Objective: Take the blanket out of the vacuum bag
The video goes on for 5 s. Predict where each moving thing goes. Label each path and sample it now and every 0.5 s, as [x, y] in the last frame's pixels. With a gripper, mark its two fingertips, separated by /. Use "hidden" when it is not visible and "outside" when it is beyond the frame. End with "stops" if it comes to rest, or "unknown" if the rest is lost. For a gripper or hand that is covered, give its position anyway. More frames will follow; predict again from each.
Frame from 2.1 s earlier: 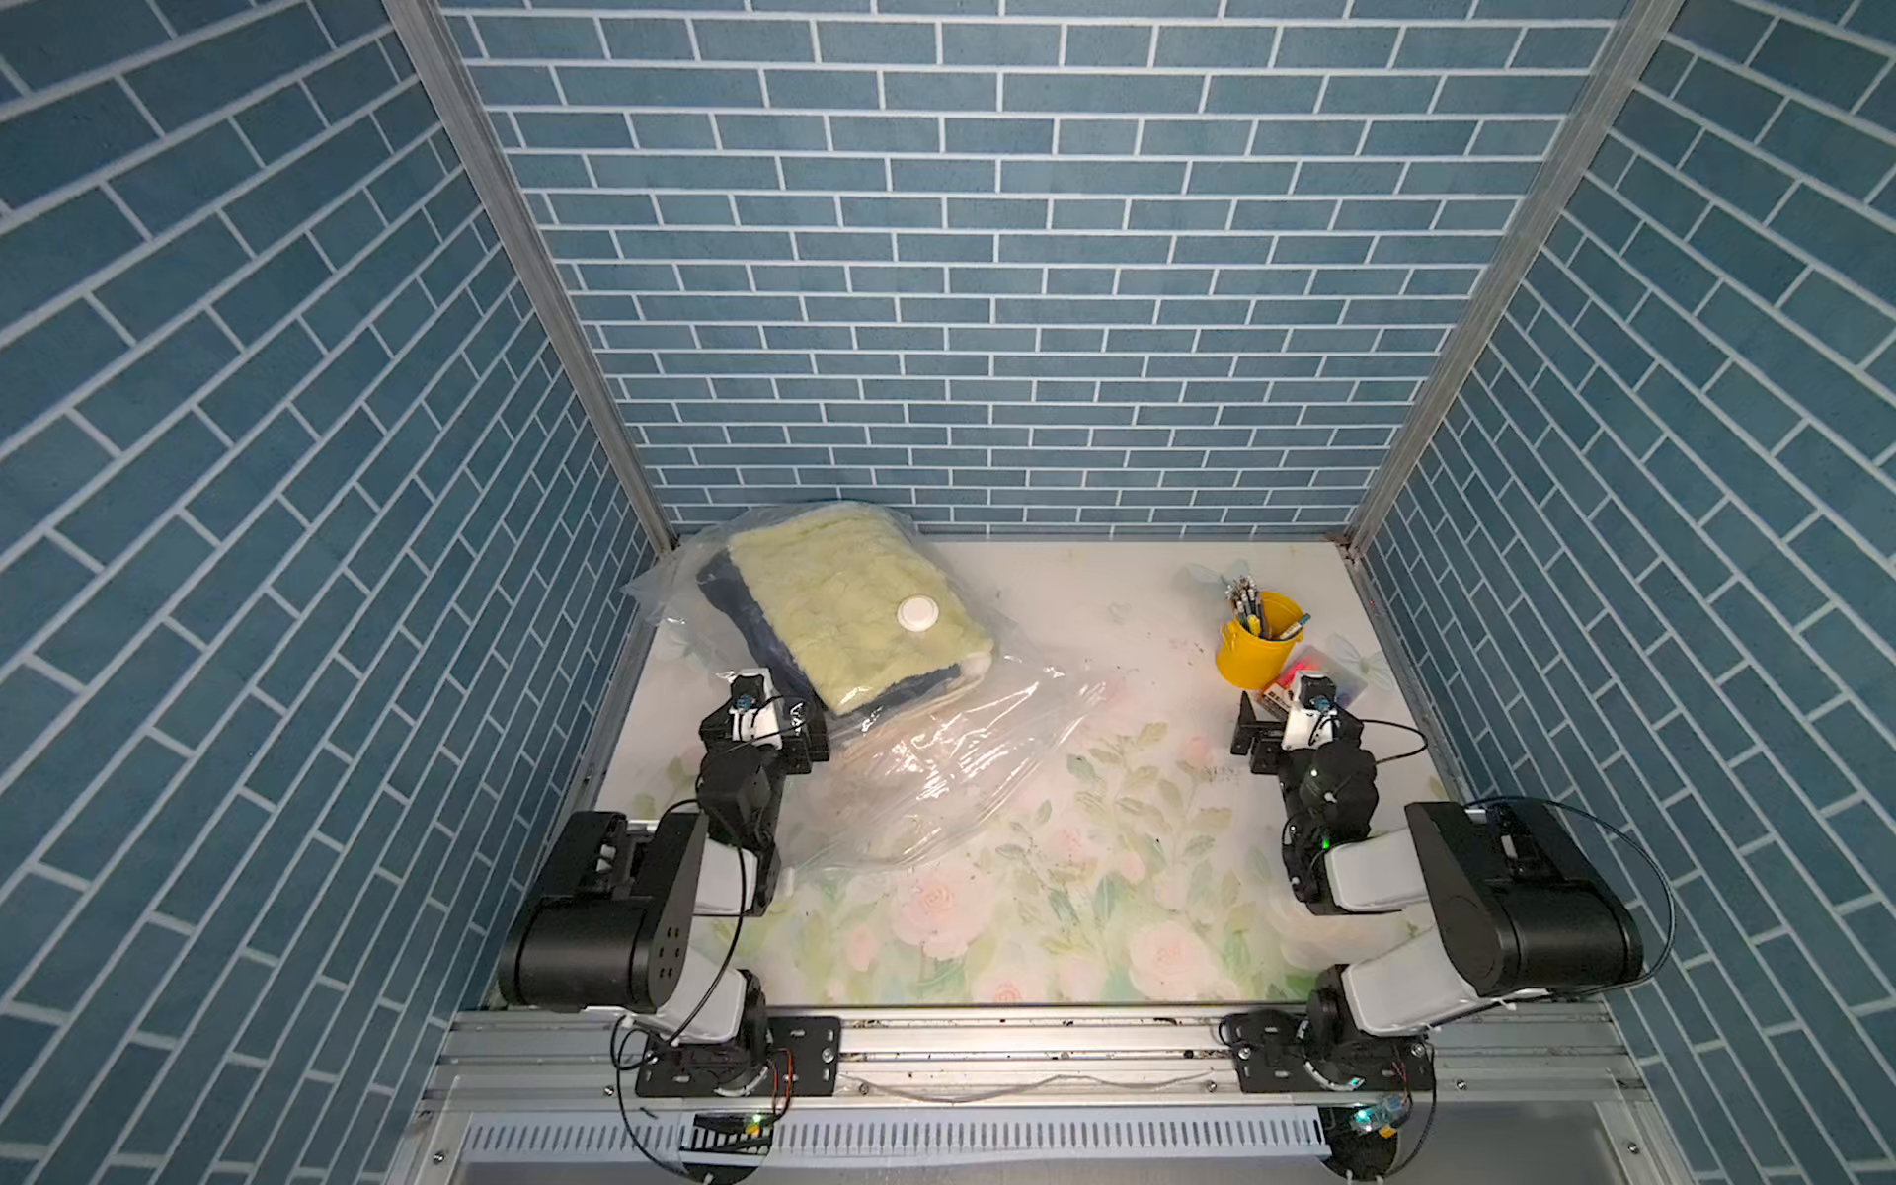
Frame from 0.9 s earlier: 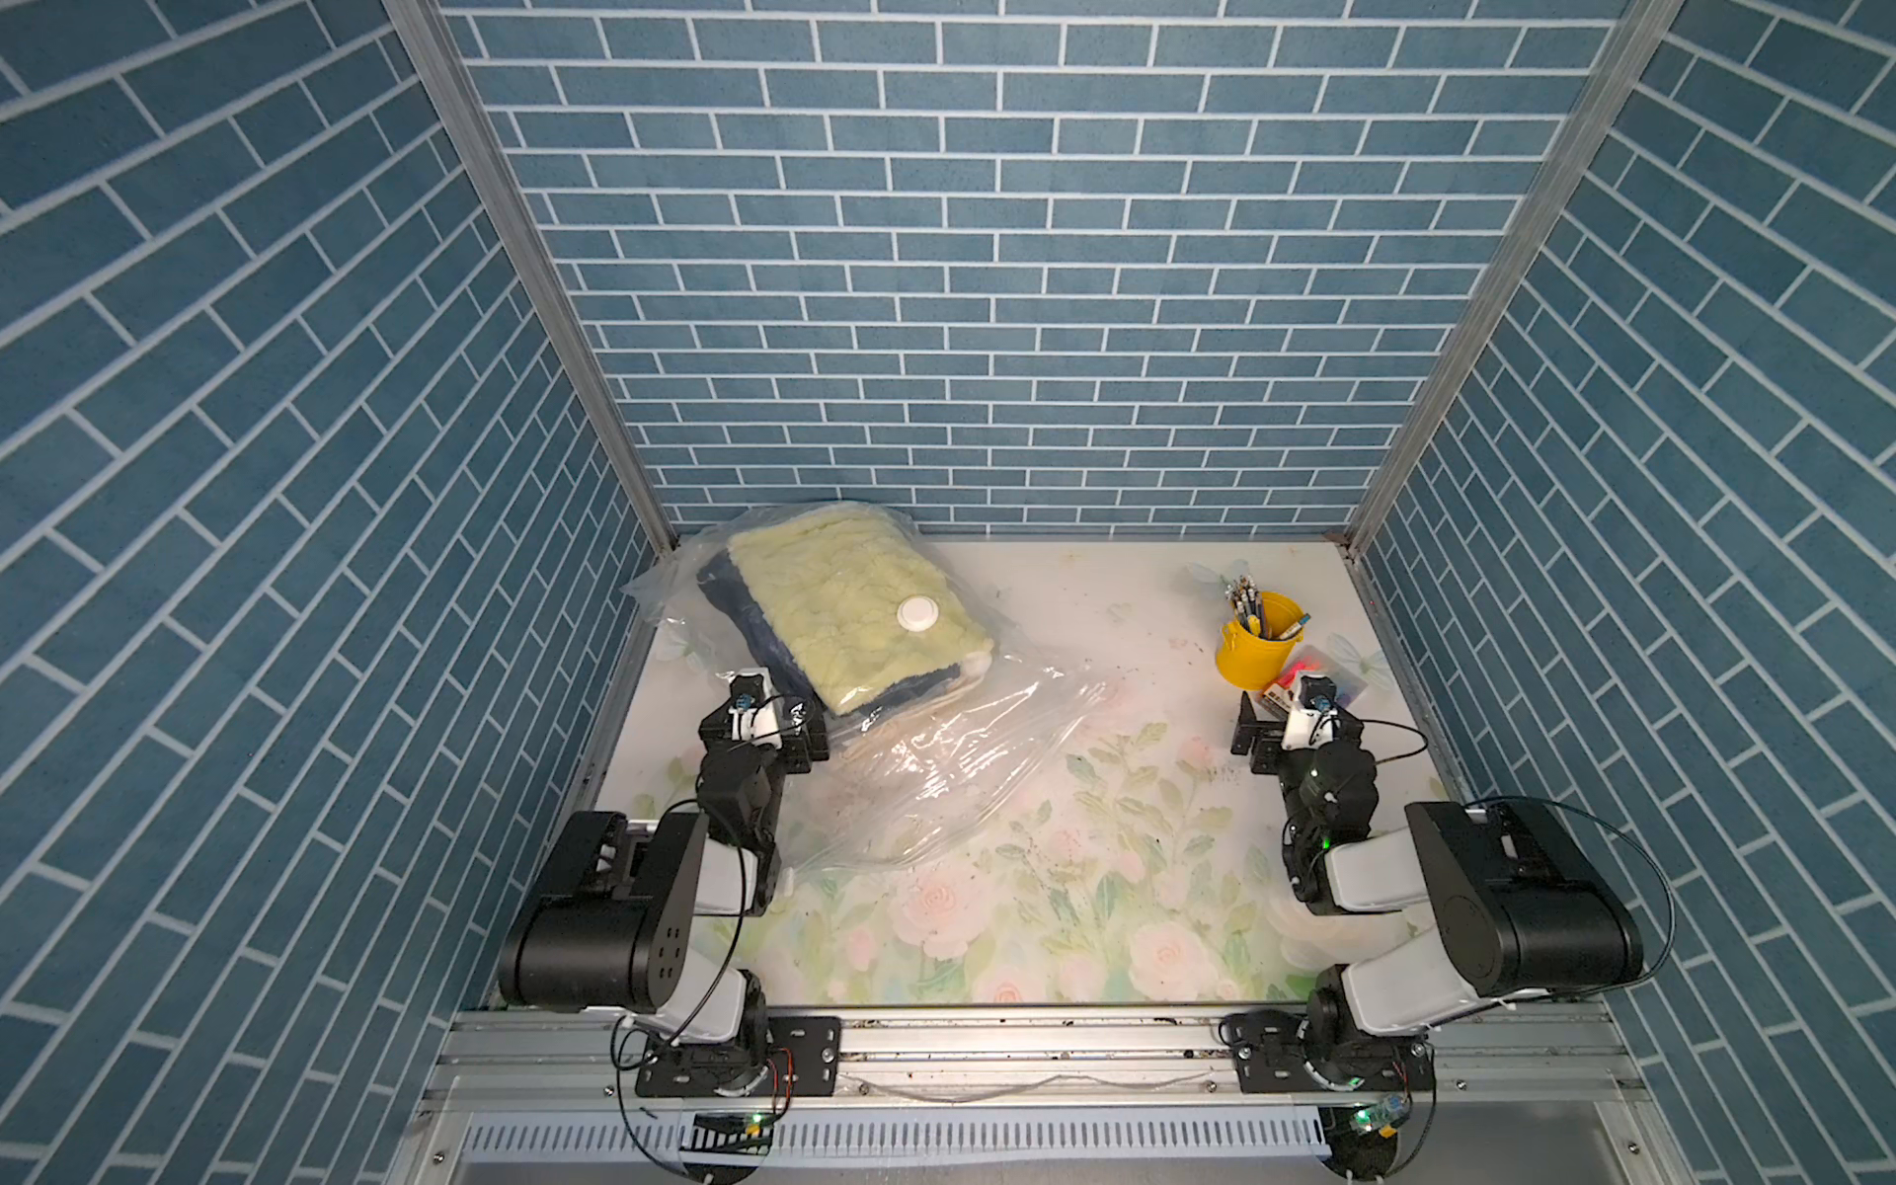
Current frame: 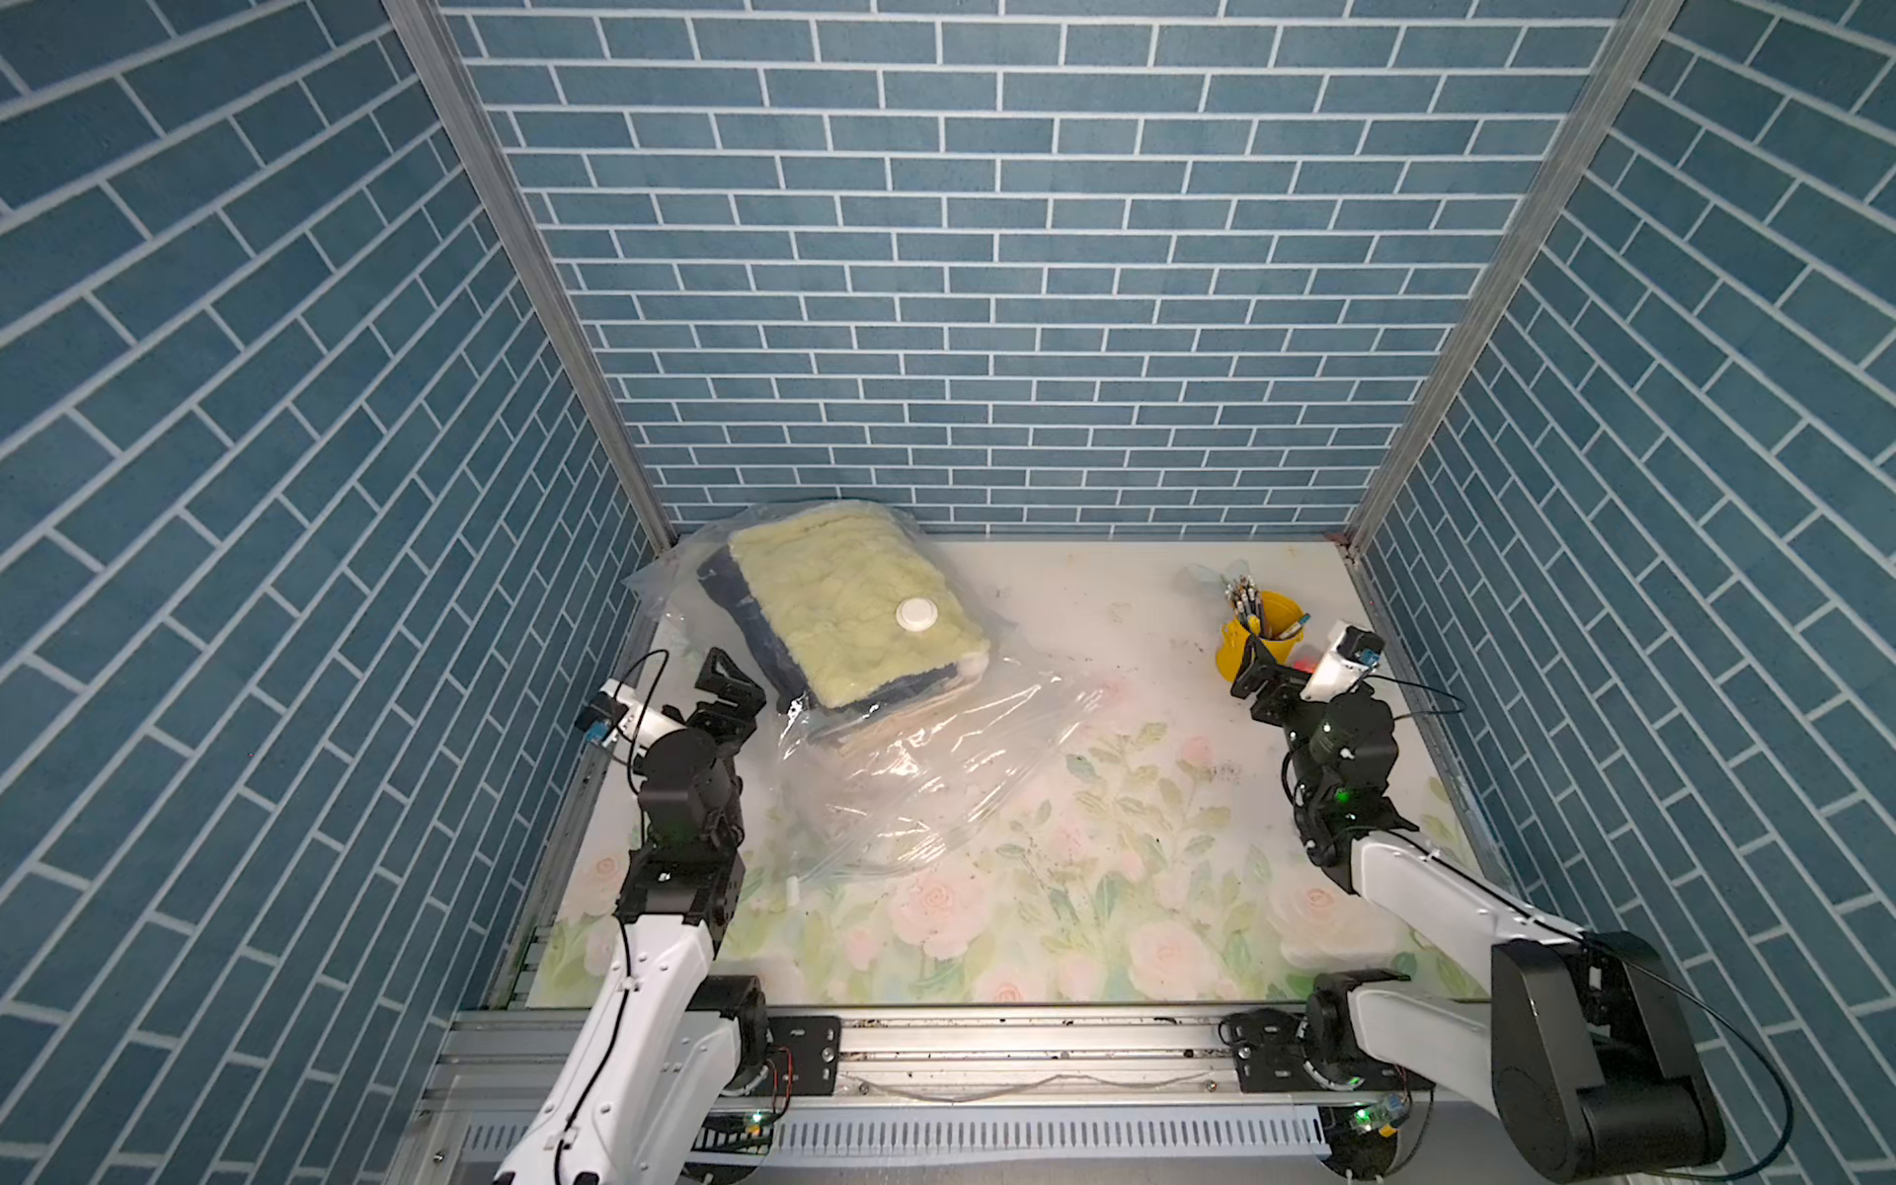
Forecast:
robot's left gripper: [674, 708]/[721, 654] [785, 700]/[829, 675] [698, 729]/[746, 667] [742, 713]/[769, 661] [776, 684]/[793, 640] [798, 642]/[813, 603] [764, 659]/[823, 614] [886, 733]/[959, 752] [917, 741]/[984, 782] [924, 750]/[956, 776] [930, 711]/[938, 715]
robot's right gripper: [1251, 639]/[1319, 659] [1148, 664]/[1163, 670] [1076, 691]/[1092, 696] [1051, 728]/[1061, 733] [1005, 696]/[1012, 705] [1005, 667]/[1013, 678] [1048, 689]/[1058, 698] [1093, 721]/[1103, 733] [1099, 747]/[1110, 760] [1072, 772]/[1080, 784] [1052, 779]/[1054, 787]

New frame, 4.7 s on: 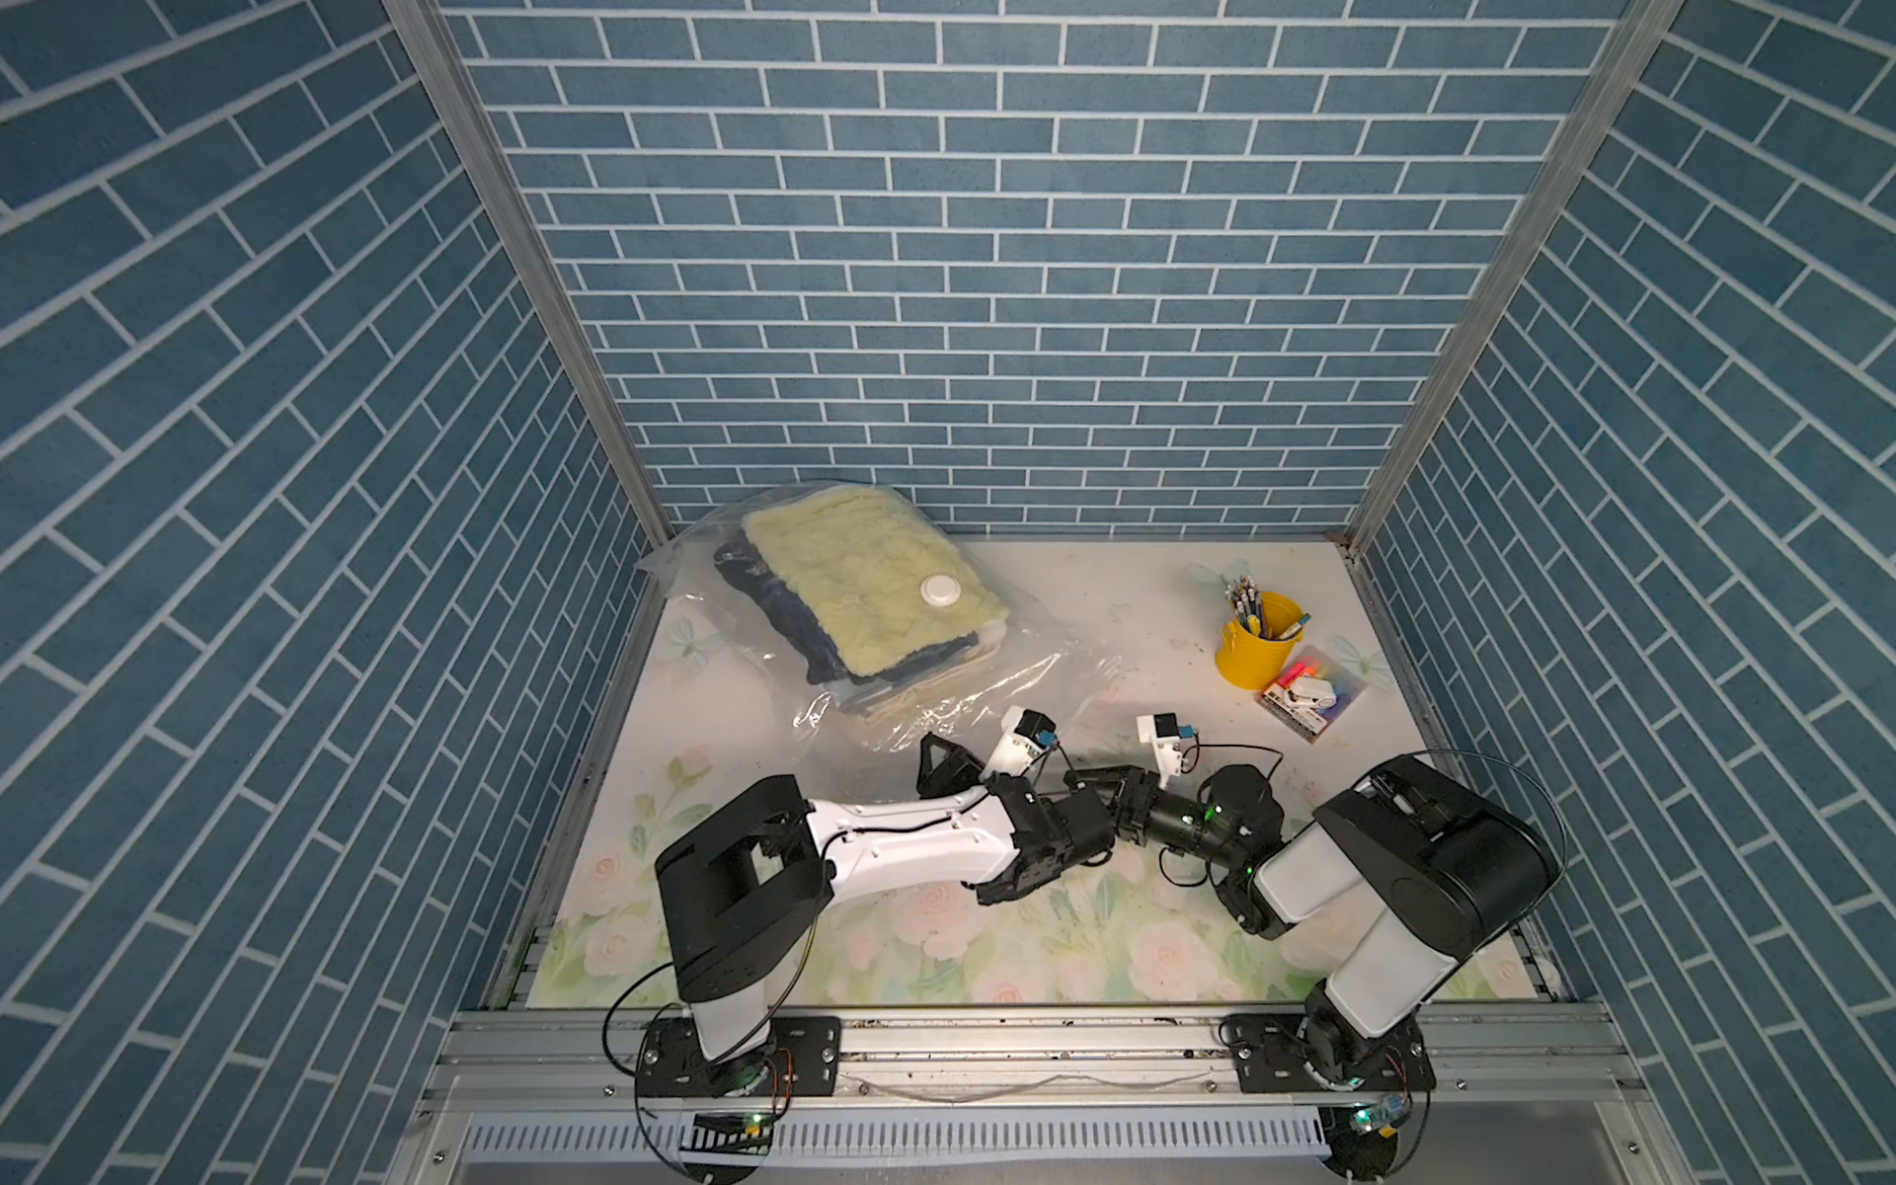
robot's left gripper: [926, 738]/[947, 753] [938, 703]/[941, 704] [958, 680]/[960, 681] [964, 684]/[967, 685] [966, 698]/[969, 699] [970, 705]/[975, 706] stops
robot's right gripper: [1066, 778]/[1070, 788] [1036, 771]/[1038, 778] [997, 714]/[998, 718] [951, 665]/[956, 675] [944, 684]/[952, 697] [1007, 746]/[1016, 758] [929, 716]/[937, 724] [985, 661]/[992, 672] [938, 654]/[944, 668] stops

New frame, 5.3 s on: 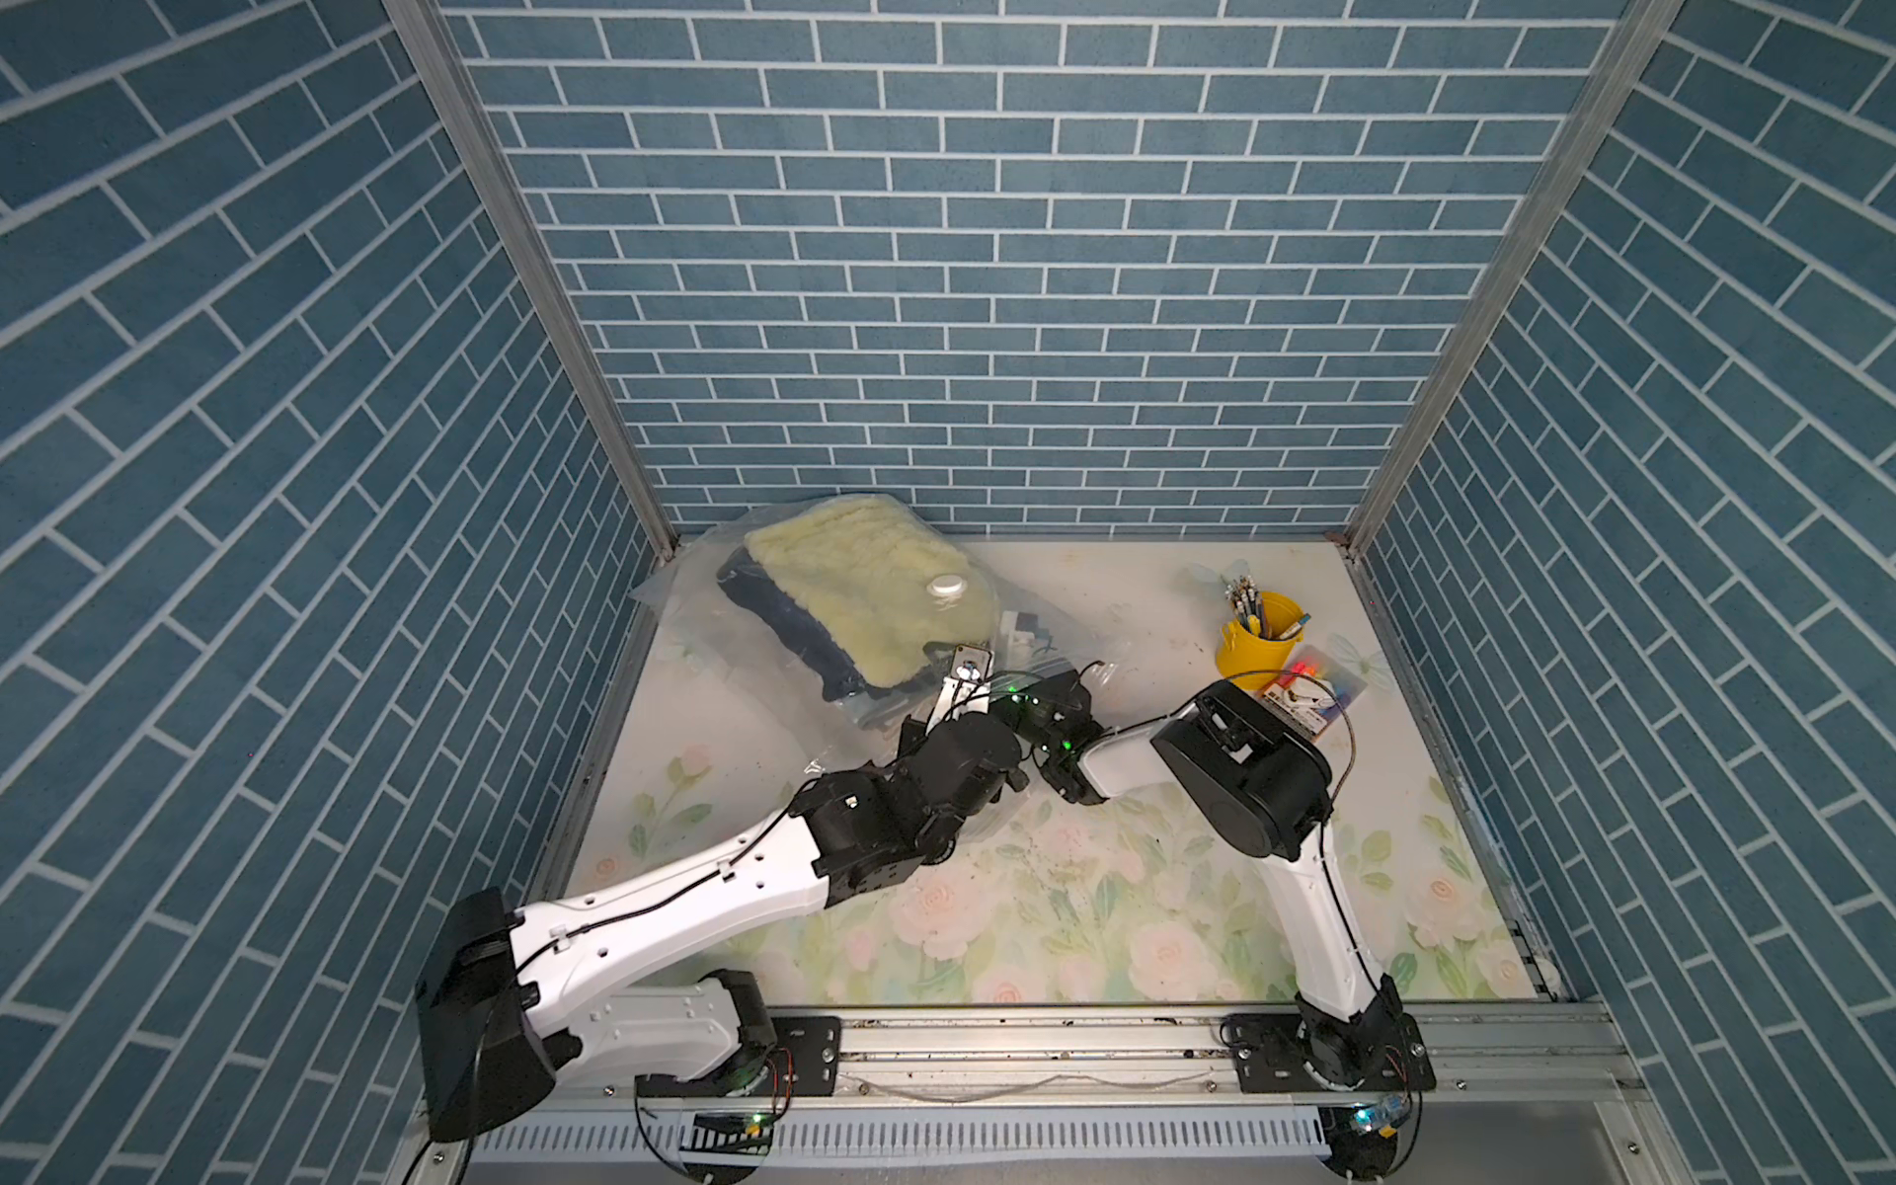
yellow blanket: [871, 592] [871, 592] [880, 603] [892, 616] [892, 616] [892, 616] [892, 616] [892, 616] [901, 625] [931, 665] [984, 711]
robot's right gripper: [927, 645]/[932, 658] [920, 638]/[921, 639] [930, 646]/[930, 647] [936, 689]/[937, 694] [939, 684]/[944, 702] [941, 698]/[947, 719] [930, 692]/[937, 715] [925, 680]/[928, 689] [938, 692]/[938, 693] [978, 743]/[978, 743] [1028, 749]/[1028, 749]

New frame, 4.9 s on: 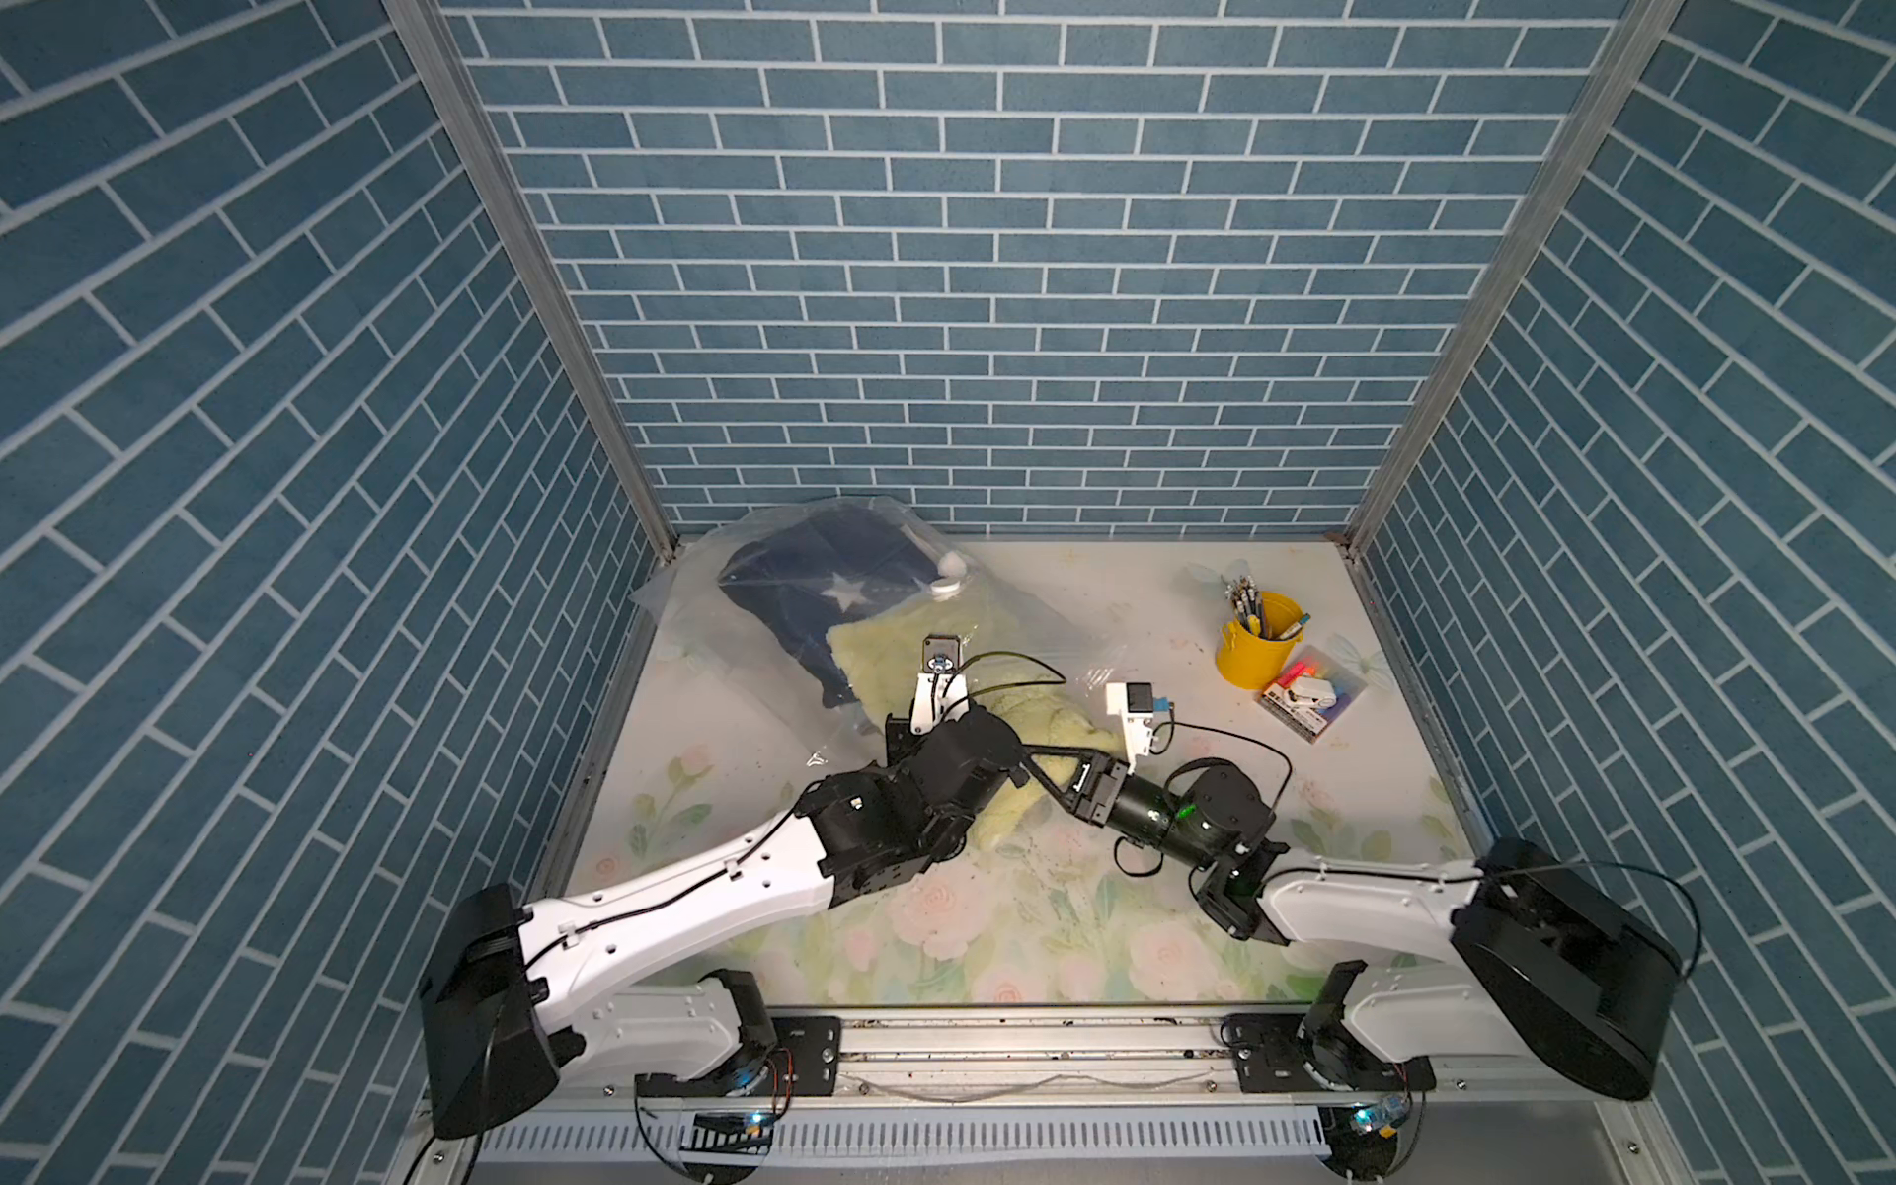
yellow blanket: [975, 711] [1047, 712] [1109, 685] [1166, 612] [1147, 552] [1129, 492] [1116, 628] [1117, 674] [1127, 701] [1129, 719] [1129, 735]
robot's left gripper: [942, 685]/[958, 686] [926, 687]/[942, 686] [872, 697]/[886, 693] [814, 705]/[826, 698] [779, 712]/[791, 704] [782, 711]/[794, 704] [789, 716]/[801, 709] [792, 718]/[804, 711] [794, 716]/[810, 707] stops
robot's right gripper: [1020, 752]/[1020, 752] [1075, 688]/[1076, 688] [1142, 602]/[1142, 601] [1217, 524]/[1218, 524] [1164, 557]/[1165, 558] [1153, 444]/[1153, 445] [1095, 693]/[1096, 694] [1101, 723]/[1111, 734] [1124, 754]/[1153, 770] [1129, 854]/[1166, 877] [1129, 804]/[1152, 811]

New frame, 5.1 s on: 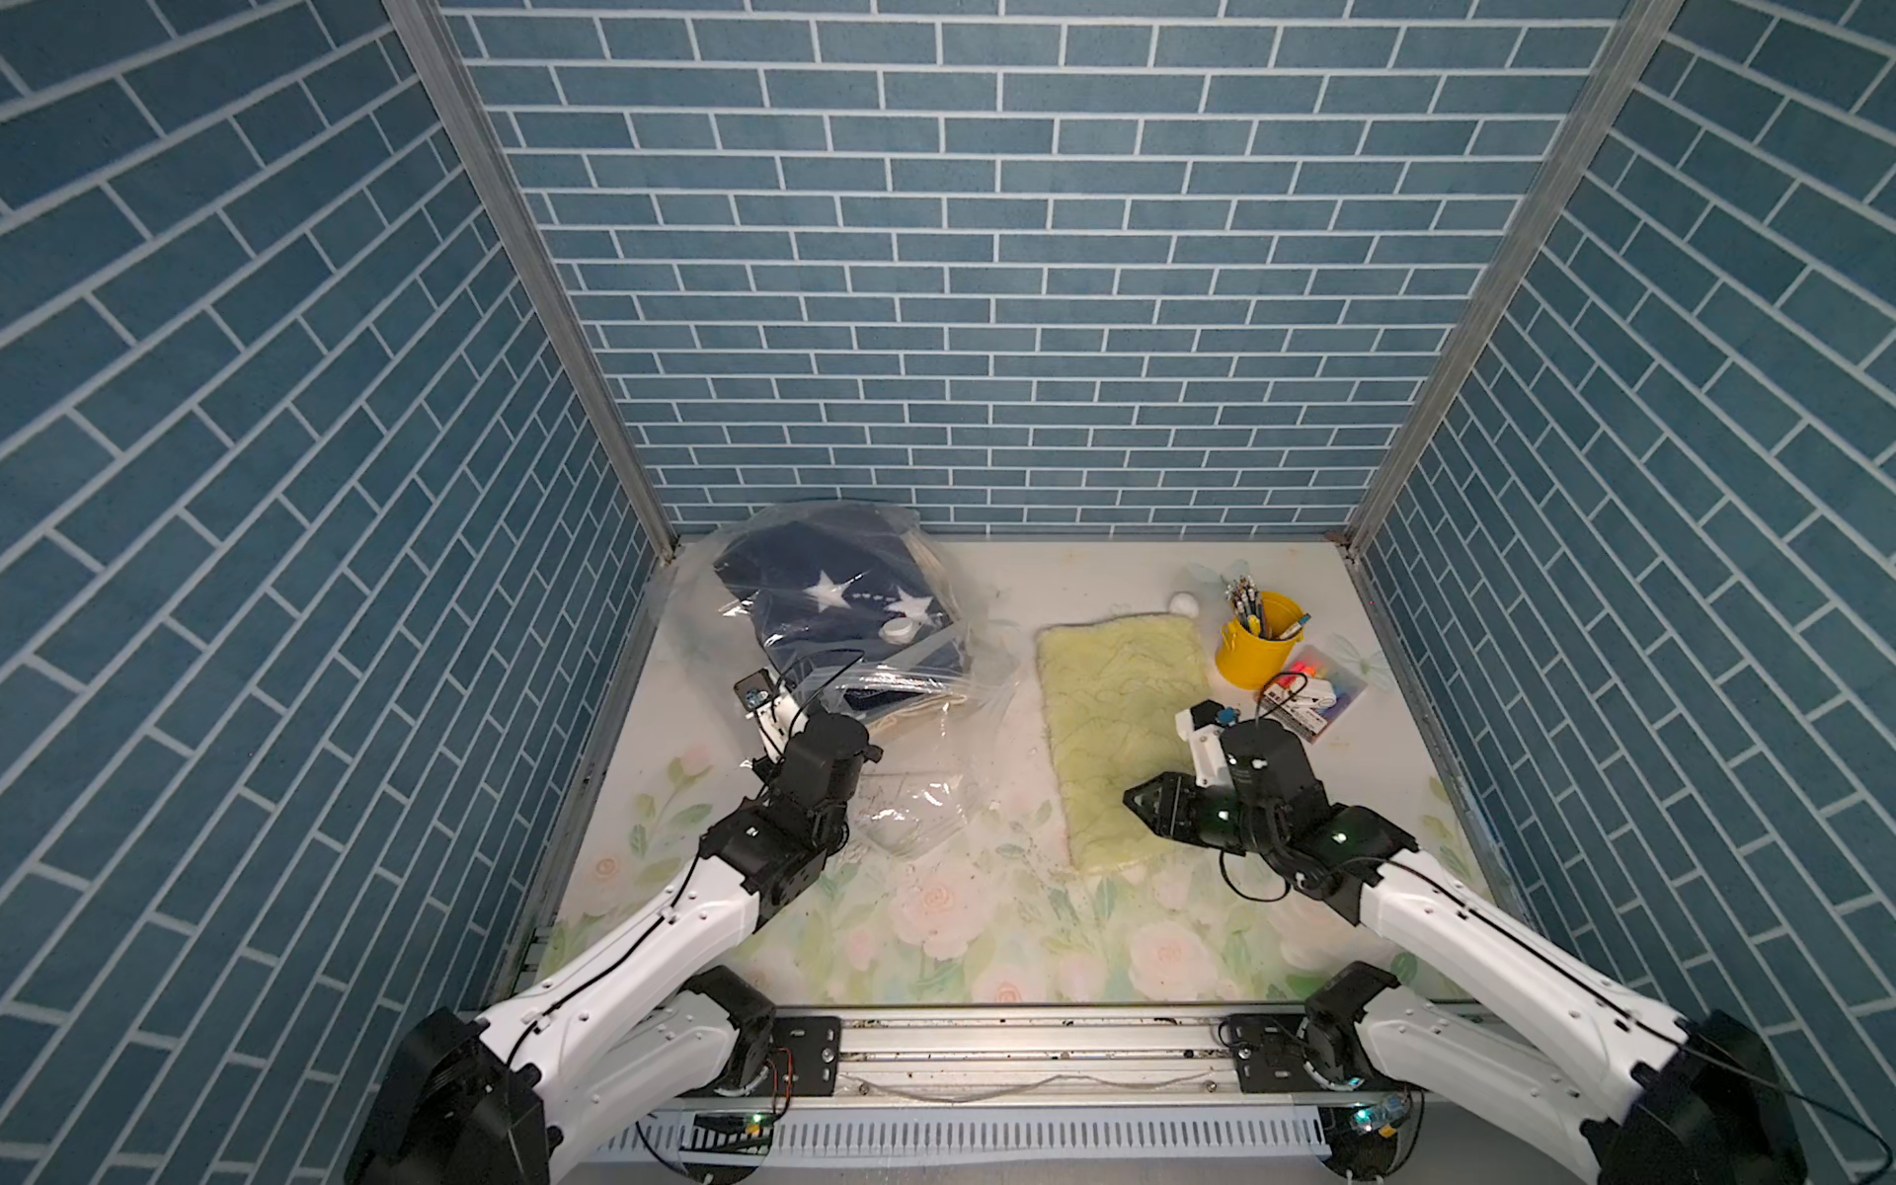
yellow blanket: [1129, 738] [1121, 732] [1118, 729] [1119, 729] [1116, 717] [1110, 697] [1104, 677] stops
robot's left gripper: [799, 714]/[819, 703] [801, 716]/[822, 704] [799, 715]/[820, 703] [804, 715]/[827, 703] [809, 714]/[832, 702] [810, 711]/[835, 699] [799, 716]/[836, 701] [797, 711]/[857, 695] [794, 723]/[866, 717] [831, 717]/[896, 735] [890, 728]/[933, 755]
robot's right gripper: [1126, 799]/[1141, 803] [1102, 834]/[1103, 835] [1058, 813]/[1065, 814] [1119, 686]/[1132, 690] [1101, 662]/[1116, 664] [1085, 634]/[1099, 636] [1082, 620]/[1107, 624] [1088, 622]/[1114, 627] [1059, 624]/[1080, 629] [1074, 708]/[1093, 712] [1065, 790]/[1075, 795]

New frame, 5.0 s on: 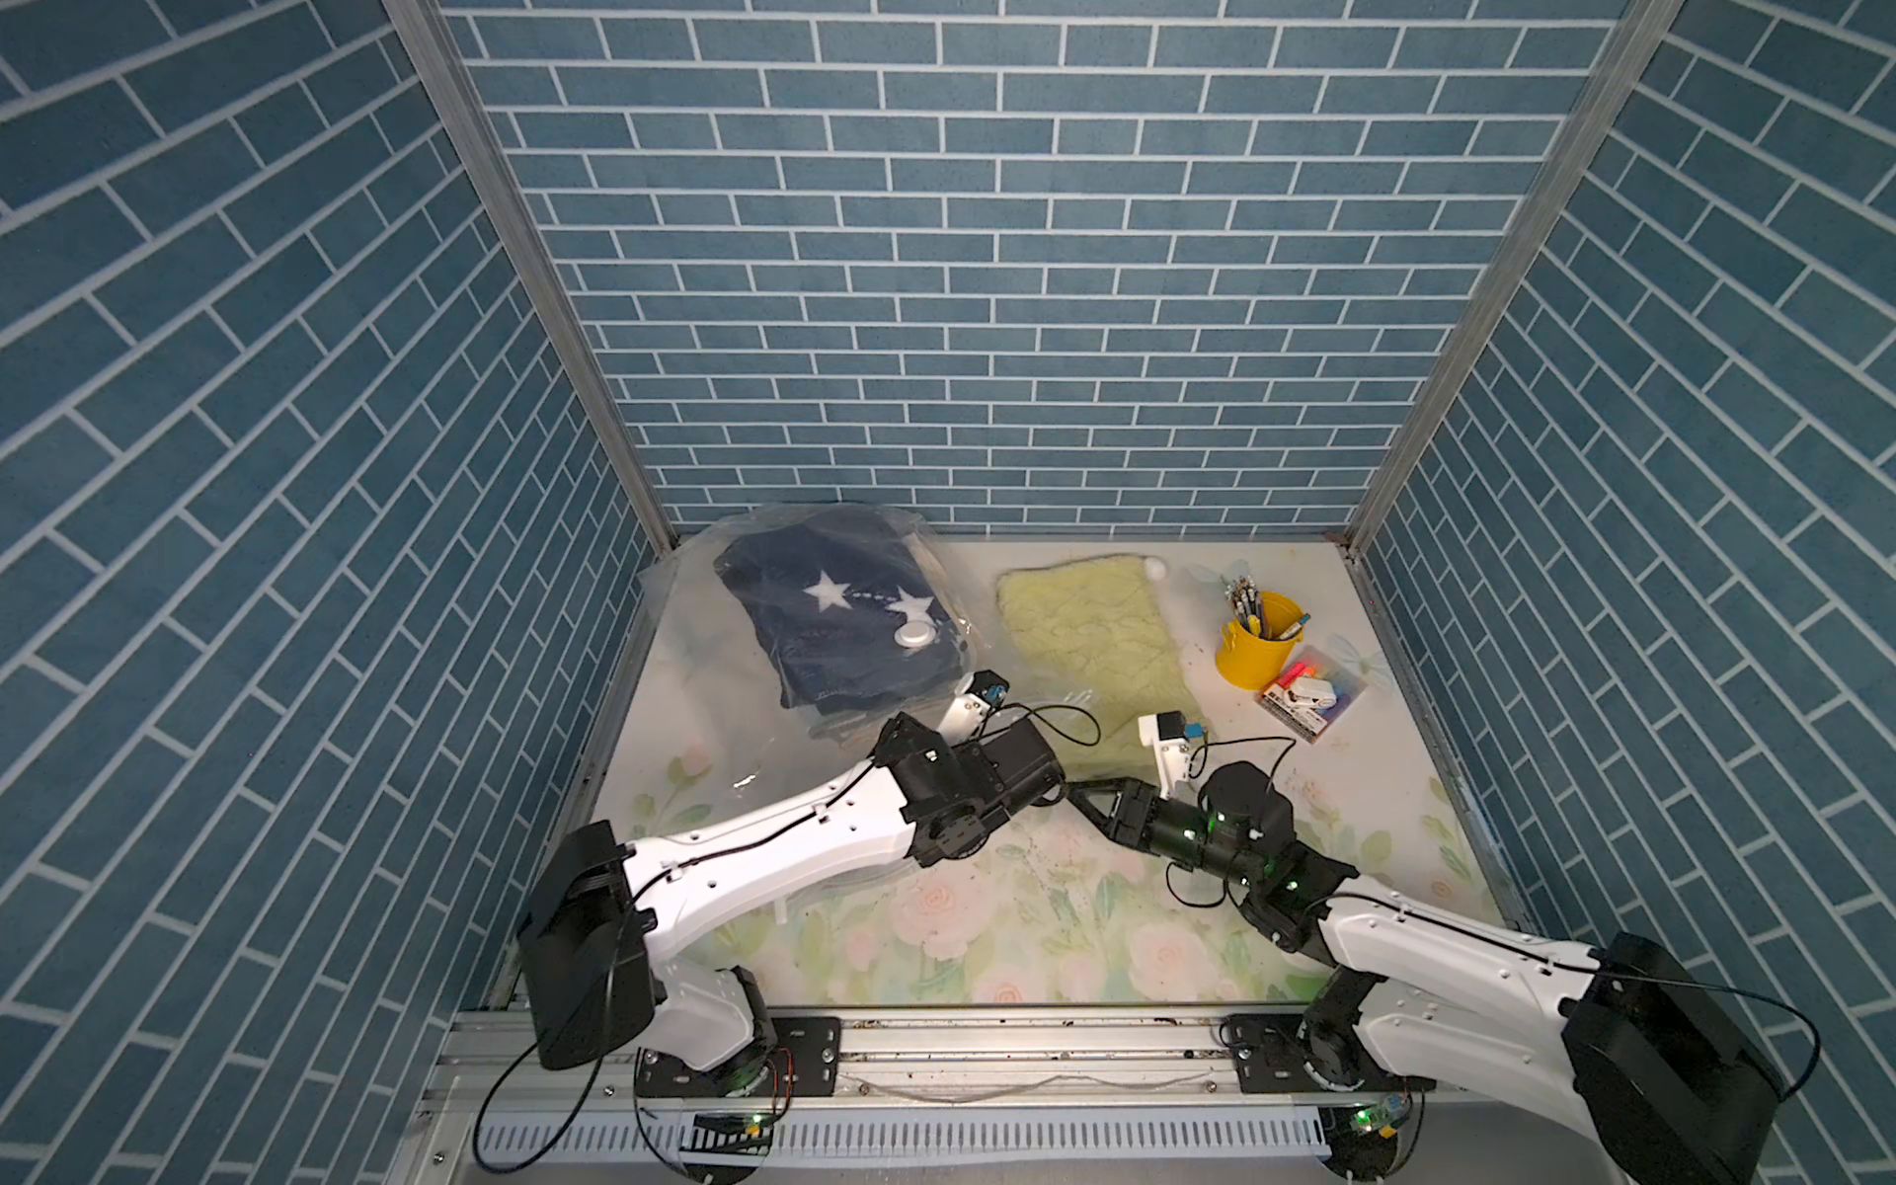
robot's left gripper: [889, 728]/[933, 755] [938, 716]/[945, 720] [947, 706]/[959, 712] [933, 711]/[953, 717] [929, 707]/[949, 711] [923, 729]/[992, 750] [917, 759]/[994, 782] [884, 789]/[957, 814] [893, 785]/[907, 789] [907, 708]/[909, 708] [933, 698]/[936, 699]
robot's right gripper: [1065, 790]/[1075, 794] [1020, 787]/[1022, 790] [954, 734]/[956, 739] [902, 697]/[908, 707] [913, 715]/[921, 726] [935, 709]/[943, 718] [956, 728]/[970, 734] [985, 711]/[995, 717] [994, 720]/[1001, 725] [987, 781]/[992, 784] [943, 833]/[947, 833]

